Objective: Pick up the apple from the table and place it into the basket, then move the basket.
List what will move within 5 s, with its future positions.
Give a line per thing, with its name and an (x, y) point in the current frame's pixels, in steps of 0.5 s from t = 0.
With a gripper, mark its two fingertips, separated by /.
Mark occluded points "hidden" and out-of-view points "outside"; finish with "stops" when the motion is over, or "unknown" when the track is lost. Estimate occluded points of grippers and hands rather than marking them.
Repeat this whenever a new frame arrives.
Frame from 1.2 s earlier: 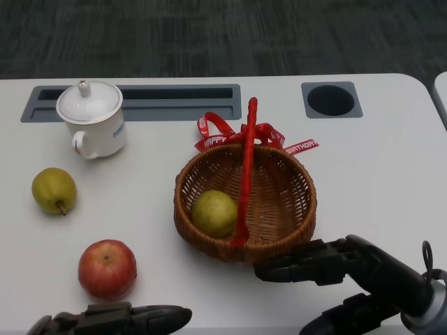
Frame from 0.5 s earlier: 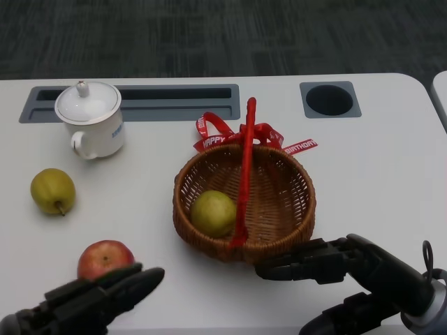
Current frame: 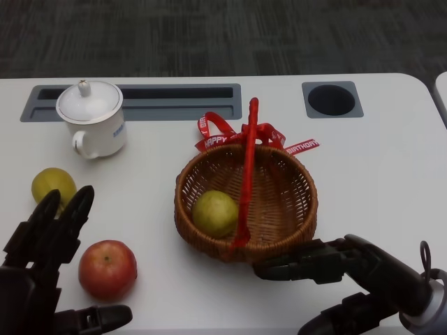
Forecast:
red apple: (107, 269) (105, 261) (109, 257) (122, 249) (133, 198) (170, 159) (208, 162) (236, 193) (264, 224) (272, 204) (273, 201)
green pear: (214, 213) (214, 213) (214, 213) (214, 213) (214, 213) (214, 213) (214, 213) (214, 214) (213, 214) (221, 207) (222, 207)
left gripper: (92, 186)/(131, 314) (105, 192)/(139, 295) (117, 199)/(150, 282) (125, 194)/(165, 270) (143, 142)/(179, 230) (195, 106)/(212, 200) (232, 106)/(235, 194) (236, 104)/(234, 194) (240, 102)/(234, 194) (209, 141)/(206, 233) (196, 158)/(193, 250)
right gripper: (254, 271)/(298, 333) (255, 270)/(299, 333) (256, 270)/(299, 333) (256, 270)/(298, 332) (253, 272)/(295, 331) (248, 277)/(292, 334) (247, 282)/(291, 334) (255, 277)/(296, 329) (263, 272)/(301, 325) (292, 204)/(336, 248) (285, 216)/(329, 252)

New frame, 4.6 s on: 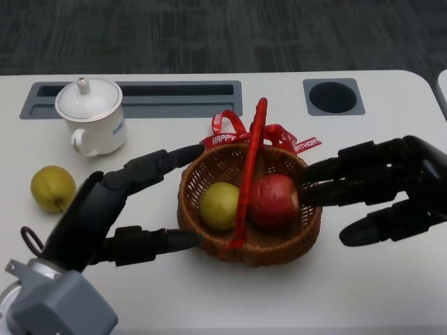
red apple: (273, 201) (273, 201) (272, 200) (262, 194) (258, 181) (313, 139) (364, 113) (334, 108) (323, 125) (323, 128) (323, 136)
wicker basket with red handle: (250, 198) (250, 199) (250, 199) (245, 196) (244, 183) (299, 137) (348, 106) (321, 107) (313, 116) stops
green pear: (222, 206) (222, 207) (222, 208) (216, 210) (216, 201) (273, 153) (323, 118) (294, 116) (290, 120) stops
left gripper: (205, 147)/(203, 238) (195, 159)/(192, 252) (186, 169)/(183, 263) (183, 163)/(184, 256) (177, 162)/(181, 253) (173, 187)/(177, 280) (168, 223)/(172, 319) (168, 207)/(172, 299) (169, 194)/(170, 281) (171, 199)/(168, 280) (160, 185)/(156, 264)
right gripper: (296, 195)/(340, 238) (283, 220)/(327, 254) (271, 240)/(313, 267) (262, 233)/(296, 269) (261, 218)/(286, 255) (297, 167)/(318, 201) (322, 128)/(346, 166) (286, 122)/(315, 164) (276, 106)/(309, 171) (284, 94)/(329, 168) (316, 95)/(345, 177)

